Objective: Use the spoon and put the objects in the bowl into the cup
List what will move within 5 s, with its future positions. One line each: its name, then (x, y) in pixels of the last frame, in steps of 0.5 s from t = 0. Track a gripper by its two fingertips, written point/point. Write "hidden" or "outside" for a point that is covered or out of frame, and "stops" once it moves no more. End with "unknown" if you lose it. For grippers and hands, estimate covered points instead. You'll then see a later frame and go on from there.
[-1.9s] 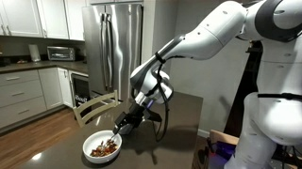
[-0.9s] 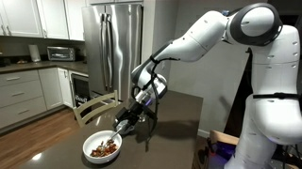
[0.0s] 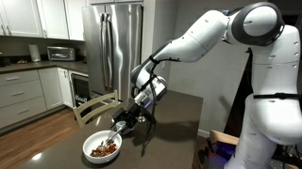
metal spoon: (111, 137) (110, 138) (109, 139) (108, 139) (108, 138) (109, 135) (110, 132) (111, 127) (112, 122) (114, 117) (119, 115)
small portion of trail mix: (103, 150) (102, 151) (101, 151) (101, 150) (101, 149) (103, 145) (104, 141) (105, 135) (105, 130) (107, 125) (112, 123)
gripper: (121, 133)/(110, 128) (118, 134)/(110, 130) (116, 133)/(114, 132) (115, 131)/(114, 131) (114, 129)/(114, 129) (117, 122)/(117, 122) (119, 122)/(118, 121) (122, 119)/(121, 119) (123, 111)/(122, 111) (124, 107)/(124, 106) (129, 106)/(129, 105)

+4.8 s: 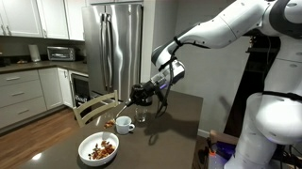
metal spoon: (116, 115) (123, 115) (128, 112) (129, 113) (130, 113) (131, 114) (130, 114) (129, 113) (128, 107) (121, 105) (114, 114)
small portion of trail mix: (109, 124) (117, 122) (122, 120) (124, 120) (125, 121) (126, 121) (126, 122) (125, 123) hidden hidden hidden
gripper: (127, 106)/(126, 105) (133, 105)/(132, 104) (137, 104)/(136, 103) (140, 103)/(139, 103) (141, 103)/(140, 103) (138, 104)/(137, 104) (136, 104)/(135, 104) (135, 102)/(135, 102) (135, 96)/(134, 96) (128, 91)/(127, 91) (120, 100)/(119, 100)

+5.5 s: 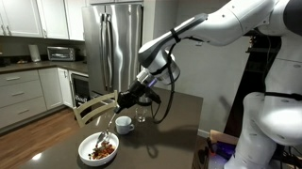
metal spoon: (108, 130) (108, 140) (112, 144) (112, 144) (113, 144) (112, 144) (110, 146) (108, 147) stops
gripper: (116, 113)/(116, 112) (116, 126)/(116, 126) (120, 131)/(119, 131) (122, 132)/(121, 132) (122, 133)/(121, 133) (126, 136)/(121, 134) (134, 136)/(124, 135) (142, 135)/(133, 138) (148, 106)/(140, 108) (146, 90)/(138, 93) (148, 83)/(141, 89)

